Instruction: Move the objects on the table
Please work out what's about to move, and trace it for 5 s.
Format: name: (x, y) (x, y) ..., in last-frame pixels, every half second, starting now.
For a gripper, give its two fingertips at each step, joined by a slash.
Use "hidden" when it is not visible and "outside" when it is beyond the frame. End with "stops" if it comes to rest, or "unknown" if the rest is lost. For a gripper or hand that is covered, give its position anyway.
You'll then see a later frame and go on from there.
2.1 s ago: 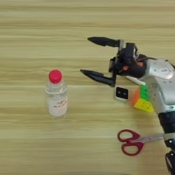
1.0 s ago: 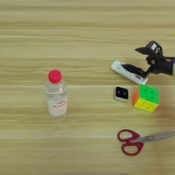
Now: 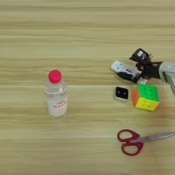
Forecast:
white remote control: (129, 73) (129, 74) (127, 63) (98, 63) (94, 73) (90, 83) (88, 89) stops
Rubik's cube: (146, 97) (153, 99) (153, 99) (153, 99) (153, 99) (153, 99) (153, 99) (153, 99) (153, 99) (153, 99) (155, 99)
black two-finger gripper: (129, 58)/(116, 73) (126, 65)/(118, 75) (124, 55)/(116, 64) (95, 56)/(90, 69) (90, 66)/(86, 79) (85, 75)/(81, 89) (85, 77)/(81, 93) (92, 65)/(86, 86) (103, 65)/(97, 88) (117, 72)/(112, 95) (118, 78)/(114, 98)

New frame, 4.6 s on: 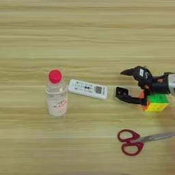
small black and silver camera: (121, 94) (121, 95) (121, 95) (118, 85) (112, 68) (106, 74) stops
Rubik's cube: (153, 99) (156, 99) (159, 100) (160, 100) (160, 100) (160, 100) (160, 100) (160, 100) (160, 100) (161, 100) (164, 100)
black two-finger gripper: (120, 73)/(115, 96) (118, 80)/(114, 98) (115, 86)/(114, 101) (112, 78)/(110, 90) (109, 60)/(103, 70) (103, 67)/(98, 76) (104, 54)/(94, 70) (114, 33)/(101, 54) (136, 38)/(126, 63) (151, 59)/(145, 82) (152, 69)/(149, 94)

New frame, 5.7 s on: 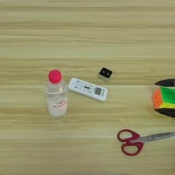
Rubik's cube: (168, 101) (168, 101) (168, 102) (168, 102) (138, 85) (121, 88) (123, 89) (125, 90) (125, 92) stops
black two-finger gripper: (154, 84)/(154, 110) (156, 87)/(155, 112) (163, 90)/(158, 118) (161, 89)/(156, 109) (133, 73)/(127, 93) (116, 77)/(111, 97) (119, 77)/(113, 96) (118, 74)/(114, 95) (116, 71)/(112, 95) (120, 53)/(112, 75) (121, 39)/(109, 60)

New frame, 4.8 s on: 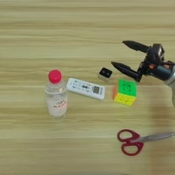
clear bottle with red cap: (57, 95) (57, 95) (57, 95) (57, 95) (57, 95) (57, 95) (56, 93) (56, 91) (57, 85) (75, 63) (88, 52)
black two-finger gripper: (122, 42)/(111, 62) (119, 35)/(105, 56) (115, 29)/(99, 49) (108, 30)/(92, 52) (94, 42)/(83, 70) (78, 56)/(73, 88) (69, 64)/(64, 92) (59, 72)/(55, 97) (55, 73)/(51, 94) (75, 55)/(67, 69) (89, 46)/(80, 55)

